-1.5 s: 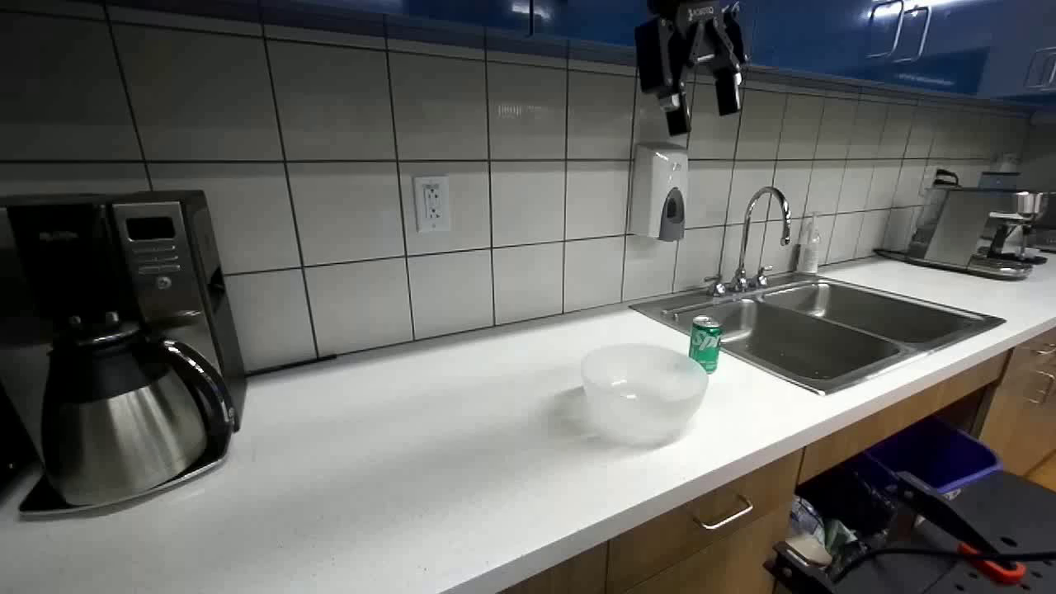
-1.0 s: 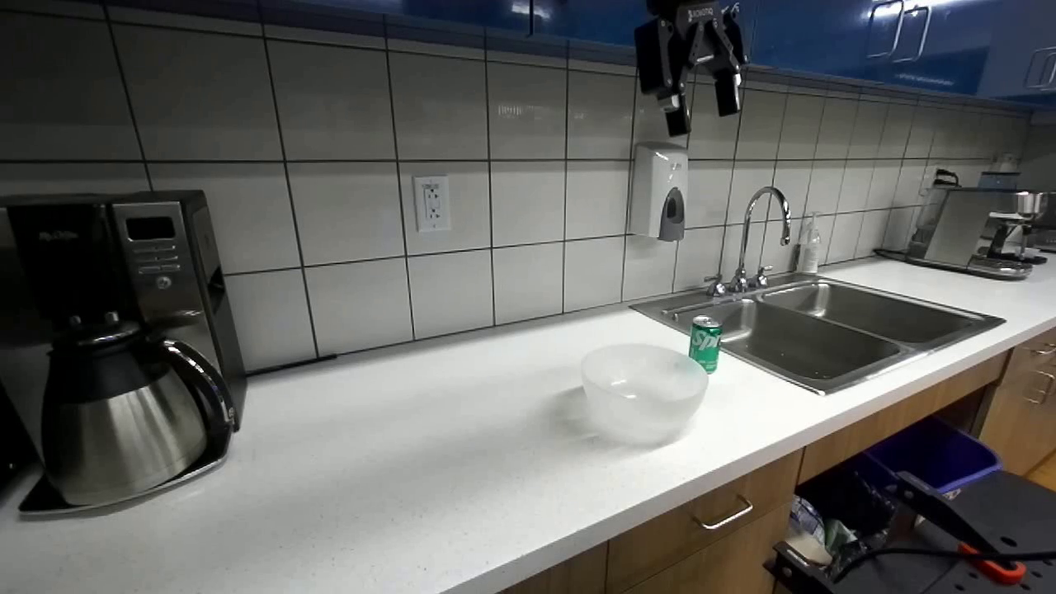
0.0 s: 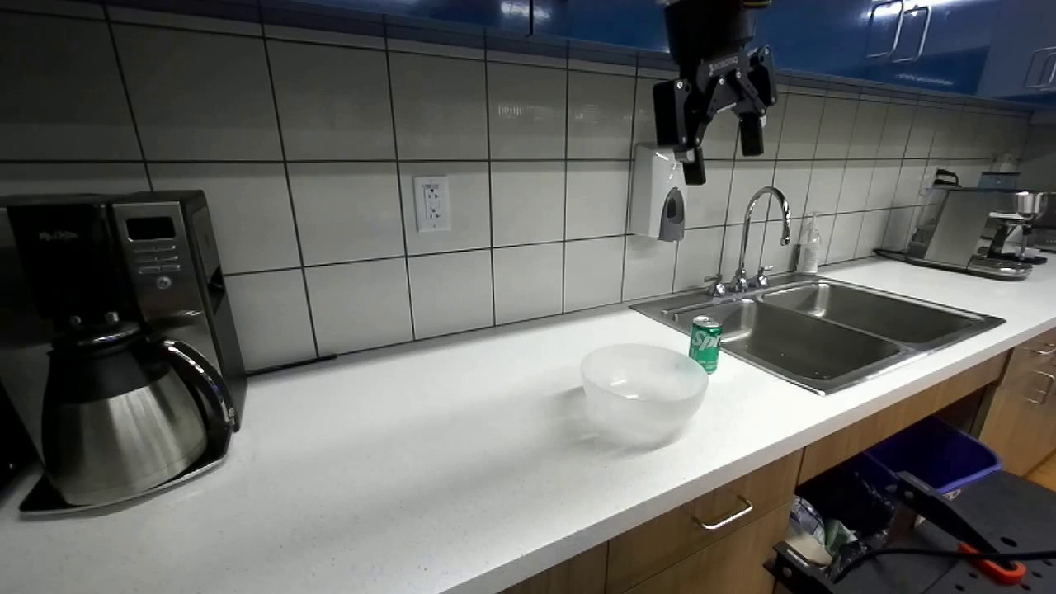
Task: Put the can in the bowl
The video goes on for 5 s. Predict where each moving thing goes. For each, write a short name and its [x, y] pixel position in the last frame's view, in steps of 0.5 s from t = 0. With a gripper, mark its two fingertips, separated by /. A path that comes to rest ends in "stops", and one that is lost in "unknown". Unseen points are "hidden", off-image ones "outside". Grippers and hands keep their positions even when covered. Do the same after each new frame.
gripper: [749, 155]/[699, 182] [814, 169]/[751, 194] [844, 189]/[776, 203] [837, 226]/[771, 232] [817, 264]/[756, 264] [803, 270]/[744, 268] [806, 279]/[747, 277] [784, 286]/[729, 280] [763, 294]/[713, 287] [741, 306]/[694, 301] [737, 316]/[690, 312]

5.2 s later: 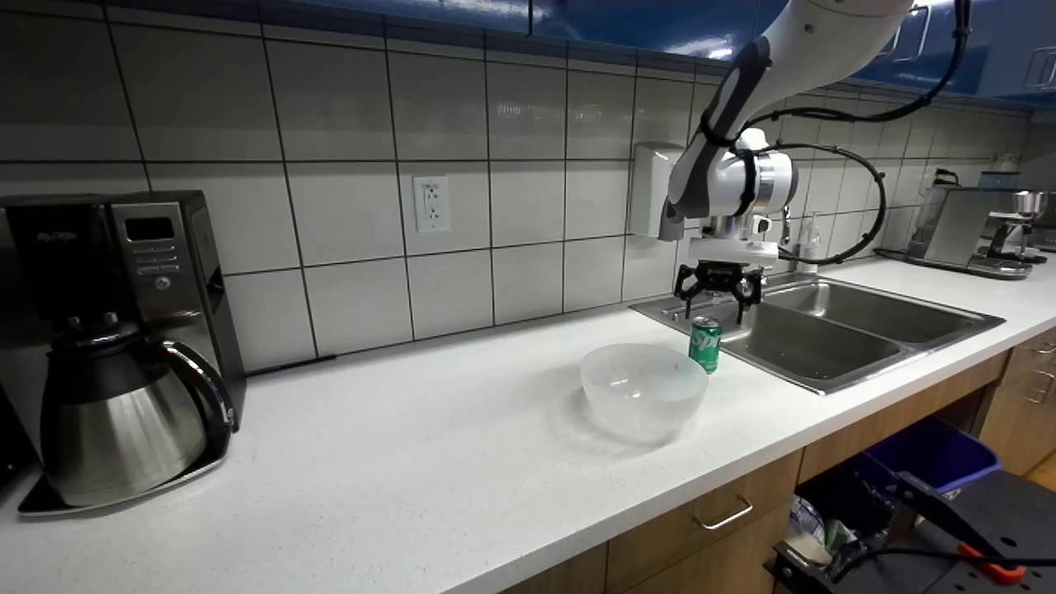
green soda can: [705, 345] [705, 345] [705, 344] [703, 338] [698, 317] [681, 299] [665, 292] [659, 294] [652, 297] [656, 304] [645, 315]
gripper: [737, 323]/[690, 319] [736, 341]/[689, 338] [725, 347]/[690, 345] [720, 343]/[689, 341] [715, 321]/[685, 321] [696, 295]/[666, 295] [676, 297]/[646, 297] [668, 301]/[639, 301] [665, 301]/[635, 303] [669, 306]/[639, 310] [657, 314]/[625, 321]

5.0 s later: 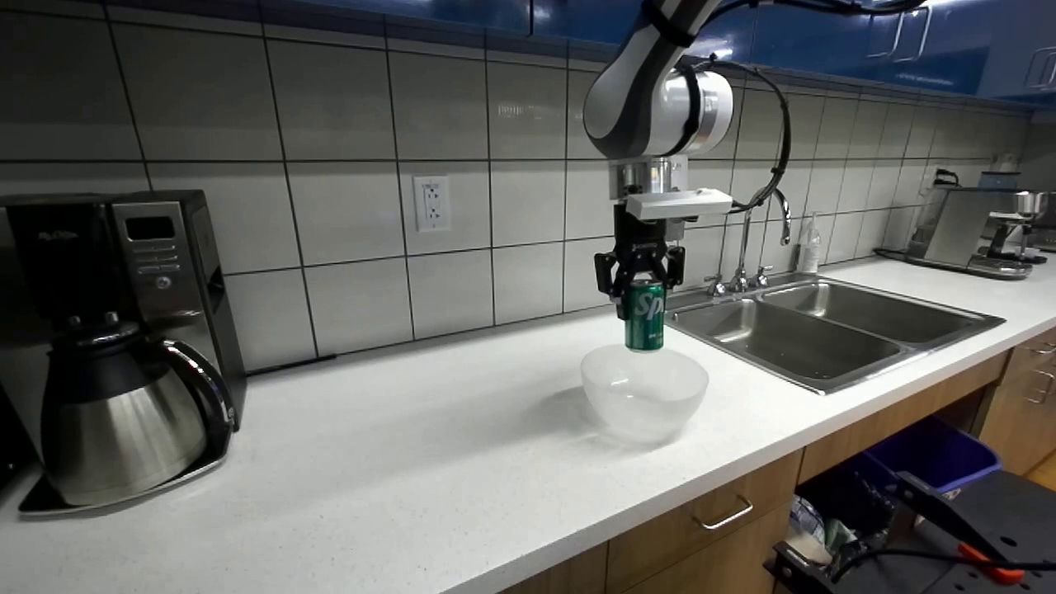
green soda can: [645, 315] [651, 332] [656, 349] [659, 365] [655, 378] stops
gripper: [657, 314]/[625, 321] [682, 340]/[648, 348] [677, 350]/[644, 358] [670, 361]/[639, 369] [668, 374]/[636, 380] [670, 363]/[623, 370] [662, 350]/[616, 357] [663, 330]/[616, 337] [672, 302]/[623, 309] [686, 270]/[631, 277] [707, 235]/[641, 244]

